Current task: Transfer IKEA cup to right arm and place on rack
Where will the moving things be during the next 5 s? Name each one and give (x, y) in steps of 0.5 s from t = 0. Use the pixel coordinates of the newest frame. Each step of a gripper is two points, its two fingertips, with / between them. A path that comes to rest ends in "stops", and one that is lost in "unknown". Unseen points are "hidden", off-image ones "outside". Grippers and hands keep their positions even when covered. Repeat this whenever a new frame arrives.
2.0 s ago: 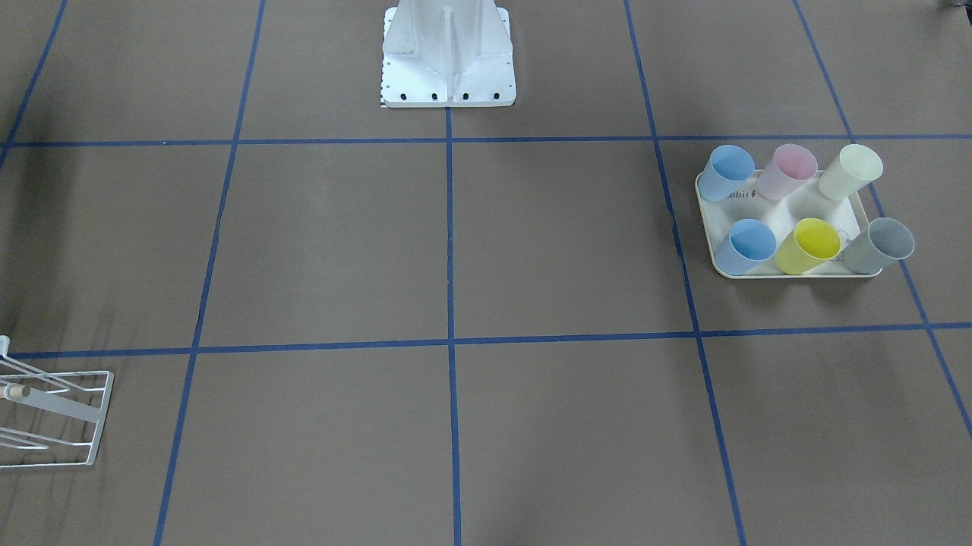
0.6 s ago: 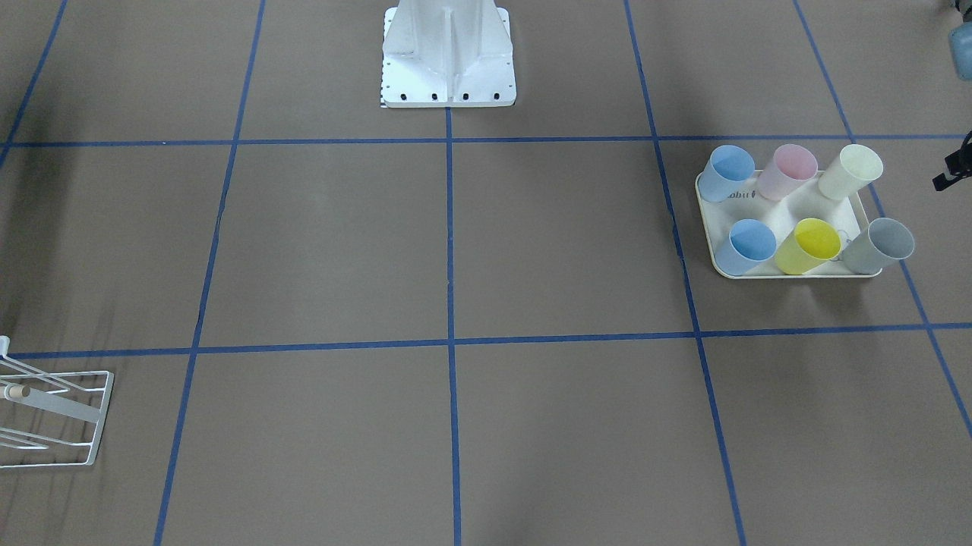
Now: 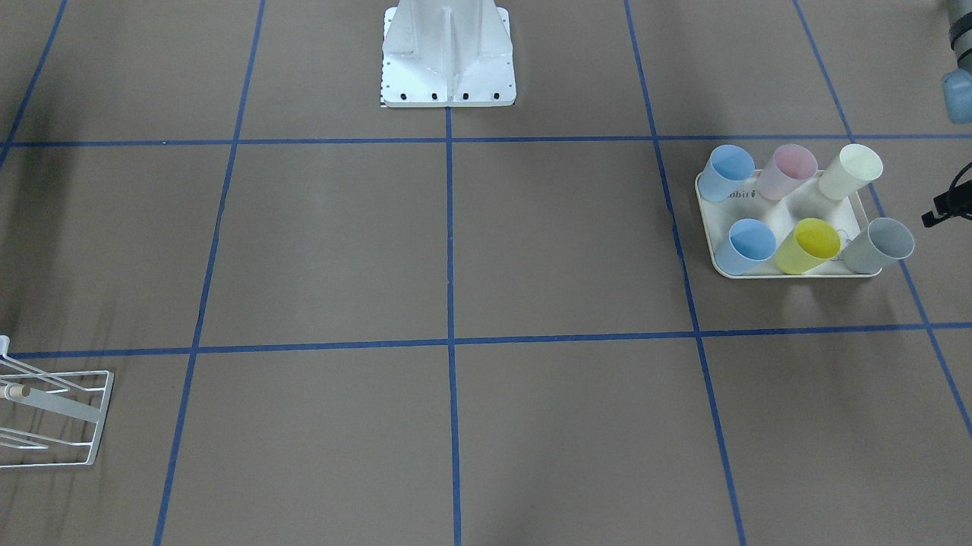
grey cup: (878, 246) (872, 243) (866, 240) (860, 237) (914, 239) (903, 238) (825, 236) (717, 245) (624, 258) (576, 250) (534, 219)
robot's left gripper: (970, 224)/(924, 221) (945, 236)/(898, 231) (916, 238)/(882, 234) (878, 236)/(877, 236) (941, 239)/(940, 239) (953, 233)/(952, 233) (837, 226)/(836, 226) (721, 232)/(720, 233) (638, 242)/(637, 243) (582, 235)/(582, 236) (524, 208)/(524, 208)
robot's right gripper: outside outside outside outside outside outside (76, 251)/(23, 269) (191, 256)/(144, 272) (292, 241)/(259, 253) (335, 206)/(329, 216) (377, 172)/(389, 178)

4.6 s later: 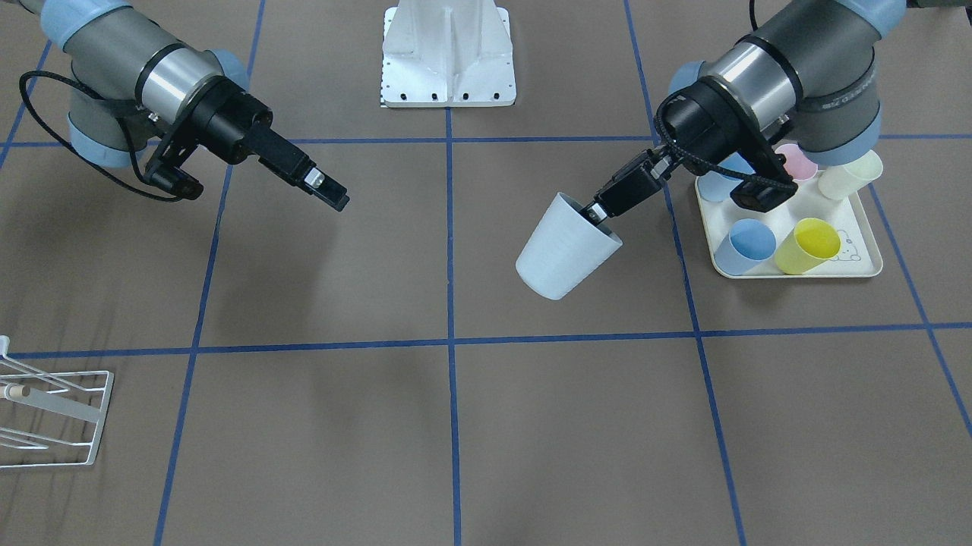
grey cup: (566, 247) (525, 211) (484, 175) (456, 146) (441, 128) (428, 154) (415, 179) (360, 218) (219, 277) (136, 290) (52, 303)
robot's left gripper: (573, 232)/(573, 233) (513, 197)/(514, 198) (476, 153)/(476, 153) (456, 128)/(457, 128) (448, 116)/(448, 116) (451, 113)/(455, 118) (547, 177)/(563, 175) (618, 251)/(610, 243) (642, 269)/(631, 262) stops
robot's right gripper: (340, 199)/(342, 208) (386, 167)/(397, 172) (416, 148)/(423, 157) (425, 145)/(432, 154) (429, 147)/(434, 155) (432, 149)/(436, 158) (439, 160)/(433, 176) (365, 229)/(344, 248) (218, 277)/(175, 291) (134, 280)/(82, 288) (51, 295)/outside

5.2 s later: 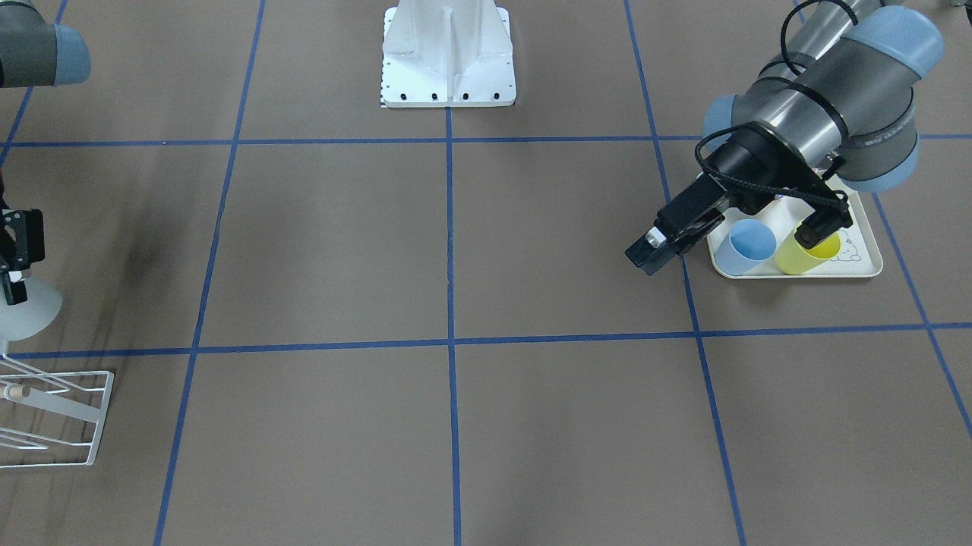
grey cup: (24, 308) (15, 336) (12, 344) (13, 348) (26, 354) stops
robot's left gripper: (643, 270)/(633, 261) (644, 274)/(632, 265) (644, 278)/(631, 270) (648, 283)/(632, 273) (715, 312)/(679, 296) (864, 325)/(808, 311) (892, 264)/(841, 254) (878, 237)/(834, 230) (853, 236)/(814, 229) (817, 235)/(808, 234) (853, 234)/(852, 234)
robot's right gripper: (13, 303)/outside outside outside outside (19, 321)/outside (47, 294)/outside (72, 277)/(6, 295) (88, 269)/(23, 290) (90, 266)/(26, 287) (90, 267)/(26, 288) (109, 272)/(50, 294)

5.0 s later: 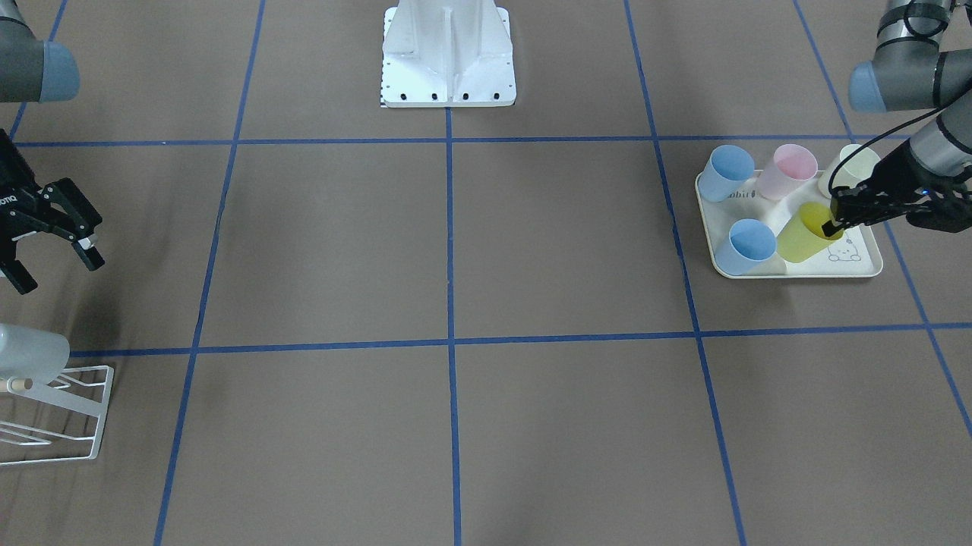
yellow cup: (809, 232) (716, 212) (623, 192) (539, 169) (492, 135) (446, 101) (403, 71) (382, 71) (369, 78) (311, 121) (248, 167)
robot's left gripper: (855, 234)/(854, 234) (842, 234)/(841, 234) (696, 214)/(696, 214) (539, 161)/(539, 161) (472, 103)/(472, 102) (447, 81)/(447, 81) (415, 78)/(415, 77) (395, 76)/(395, 76) (382, 84)/(382, 83) (384, 89)/(384, 85) (421, 128)/(422, 108)
robot's right gripper: (113, 272)/(55, 294) (202, 255)/(163, 277) (253, 217)/(230, 239) (274, 170)/(271, 196) (305, 136)/(317, 157) (338, 115)/(349, 134) (351, 105)/(359, 124) (353, 102)/(361, 121) (355, 97)/(363, 117) (363, 101)/(368, 116) (328, 130)/(330, 151)

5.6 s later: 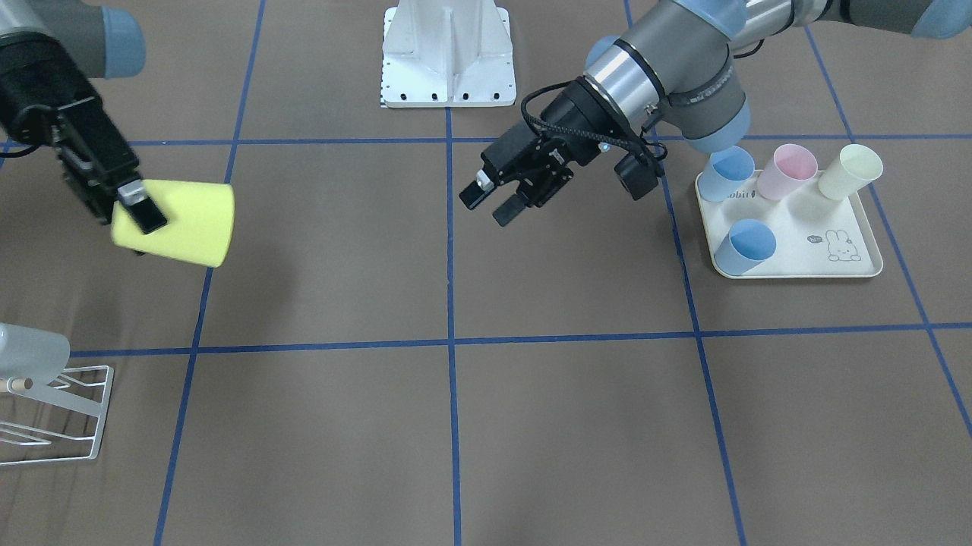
yellow cup: (175, 221) hidden hidden hidden hidden hidden hidden hidden hidden (0, 375) (0, 375)
robot's left gripper: (518, 239)/(482, 225) (636, 297)/(584, 295) (770, 296)/(709, 294) (811, 291)/(747, 289) (816, 288)/(752, 286) (815, 288)/(752, 286) (816, 288)/(752, 287) (844, 288)/(779, 285) (853, 264)/(794, 262) (827, 246)/(775, 246) (794, 242)/(750, 241)
robot's right gripper: (106, 244)/(96, 263) outside outside outside outside outside outside outside outside (22, 275)/outside (41, 263)/outside

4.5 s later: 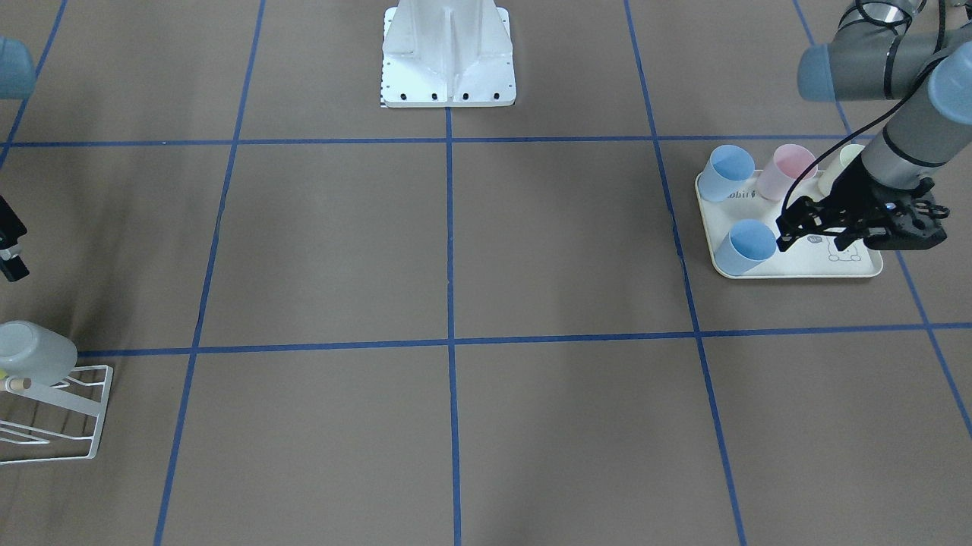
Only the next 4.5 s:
blue cup: (746, 247) (743, 239) (740, 232) (703, 219) (630, 202) (558, 184) (519, 159) (481, 133) (446, 106) (428, 74)
robot's left gripper: (830, 246)/(778, 246) (796, 242)/(751, 241) (773, 240)/(751, 239) (770, 220)/(769, 220) (692, 209)/(691, 209) (578, 182)/(577, 182) (532, 162)/(531, 161) (477, 134)/(477, 133) (458, 111)/(458, 110) (434, 76)/(434, 75)
robot's right gripper: (19, 277)/outside (41, 264)/outside (51, 262)/outside (115, 251)/(71, 267) (226, 206)/(201, 222) (283, 156)/(273, 175) (297, 125)/(300, 145) (321, 110)/(338, 128) (359, 90)/(374, 108) (380, 76)/(391, 94)

